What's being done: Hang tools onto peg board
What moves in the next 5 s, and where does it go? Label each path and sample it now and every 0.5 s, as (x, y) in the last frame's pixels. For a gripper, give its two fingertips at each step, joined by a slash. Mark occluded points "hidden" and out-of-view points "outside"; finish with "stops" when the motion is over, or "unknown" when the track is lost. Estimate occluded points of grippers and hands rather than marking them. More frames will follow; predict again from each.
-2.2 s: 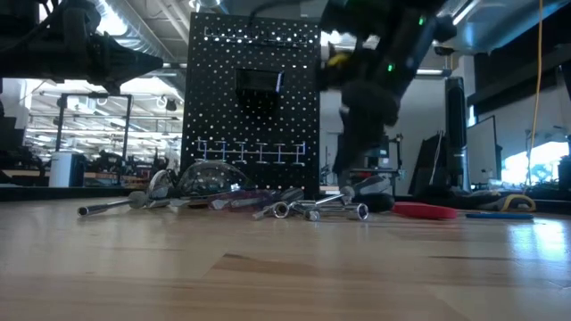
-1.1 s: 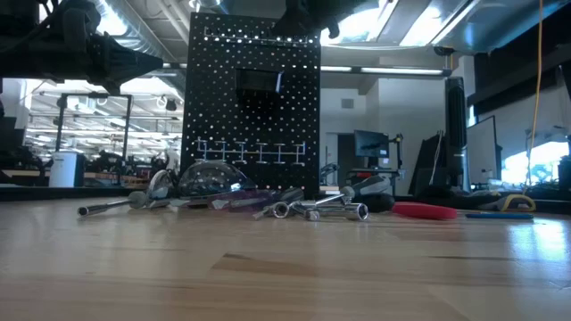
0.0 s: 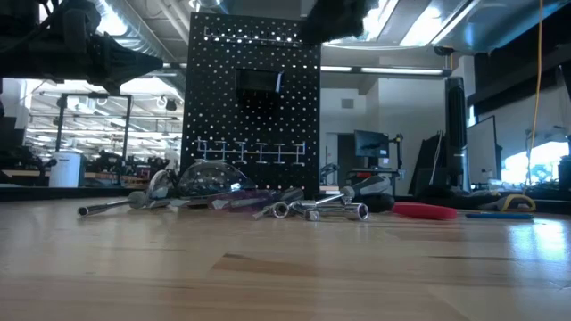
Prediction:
long chrome socket: (344, 211) (344, 211) (344, 211) (344, 211) (346, 211) (340, 181) (333, 144) (326, 107) (297, 57) (273, 33) (265, 56)
robot's right gripper: (301, 41)/(307, 50) (325, 108)/(331, 115) (336, 191)/(343, 189) (332, 216)/(341, 212) (336, 216)/(338, 214) (338, 215)/(339, 213) (341, 187)/(342, 186) (324, 115)/(326, 116) (282, 39)/(284, 40) (269, 35)/(272, 37) (260, 56)/(264, 57)

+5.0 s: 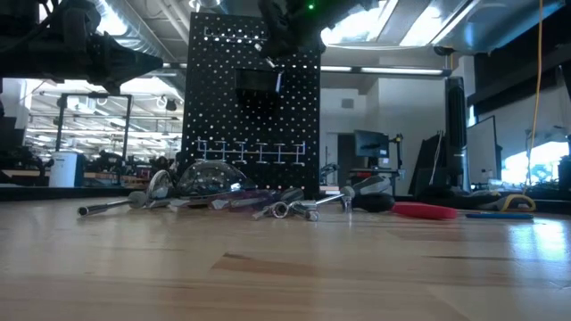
robot's right gripper: (261, 56)/(264, 57) (264, 66)/(270, 67) (262, 44)/(271, 47) (293, 46)/(295, 47) (328, 106)/(325, 102) (350, 160)/(344, 154) (346, 180)/(342, 174) (344, 190)/(341, 184) (346, 203)/(343, 195) (350, 201)/(347, 194) (357, 203)/(353, 196)

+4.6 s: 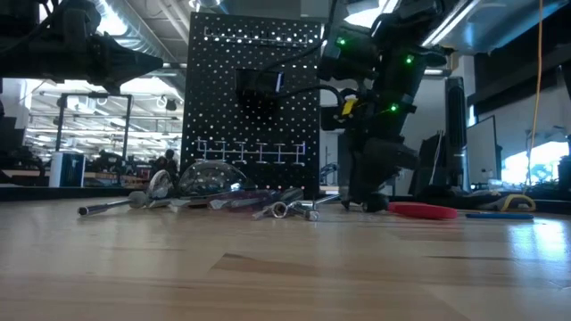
small chrome socket: (354, 207) (353, 207) (351, 206) (349, 207) (332, 181) (315, 153) (268, 74) (258, 37) hidden hidden hidden
robot's right gripper: (358, 201)/(354, 194) (355, 207)/(351, 200) (353, 214)/(349, 206) (350, 212)/(349, 209) (350, 209)/(348, 206) (319, 153)/(318, 151) (270, 76)/(271, 75) (259, 41)/(263, 42) (261, 44)/(266, 46) (260, 27)/(267, 31) (292, 47)/(287, 54)

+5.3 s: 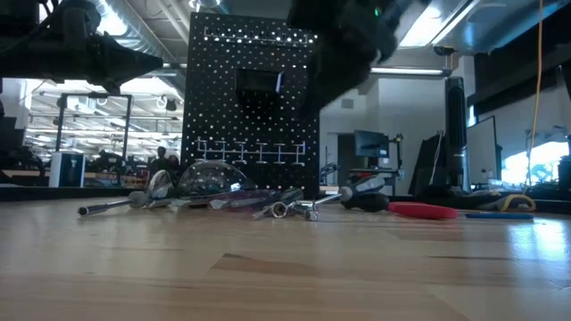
short chrome socket: (306, 205) (306, 205) (306, 205) (306, 205) (306, 205) (305, 204) (298, 191) (294, 148) (290, 96) (285, 45) (279, 42)
robot's right gripper: (302, 119)/(299, 121) (305, 162)/(307, 161) (309, 177)/(313, 175) (305, 199)/(310, 198) (304, 209)/(309, 206) (307, 208)/(308, 207) (300, 193)/(302, 192) (297, 145)/(300, 145) (295, 79)/(299, 80) (285, 49)/(289, 52) (286, 35)/(290, 38)

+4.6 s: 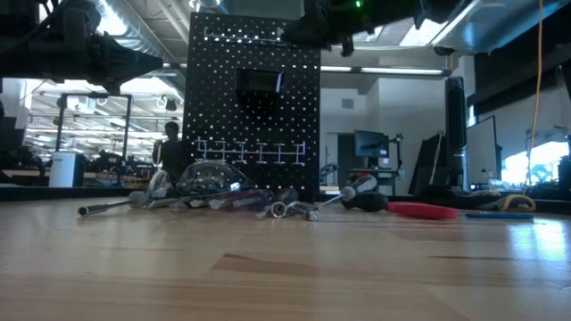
short chrome socket: (284, 35) (278, 44) (273, 54) (269, 60) hidden hidden hidden hidden hidden hidden hidden
robot's right gripper: (282, 37)/(286, 41) (284, 39)/(288, 42) (267, 50)/(272, 53) (267, 62)/(276, 66) (270, 41)/(280, 47) (284, 54)/(288, 61) (306, 166)/(310, 167) (299, 183)/(306, 183) (308, 215)/(315, 211) (321, 222)/(325, 218) (332, 226)/(333, 225)

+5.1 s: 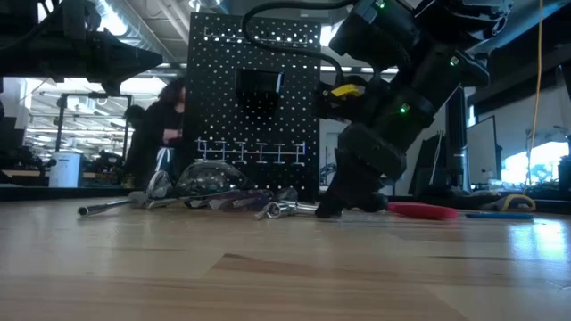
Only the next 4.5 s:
deep chrome socket: (312, 210) (305, 187) (293, 106) (268, 18) (268, 19) (277, 47) hidden hidden hidden hidden
robot's right gripper: (331, 226)/(332, 224) (319, 189)/(321, 188) (303, 110)/(305, 111) (272, 23)/(275, 26) (267, 27)/(270, 30) (267, 54)/(274, 60) (269, 15)/(274, 28) (277, 79)/(280, 96) (277, 187)/(288, 185) (269, 213)/(284, 211)

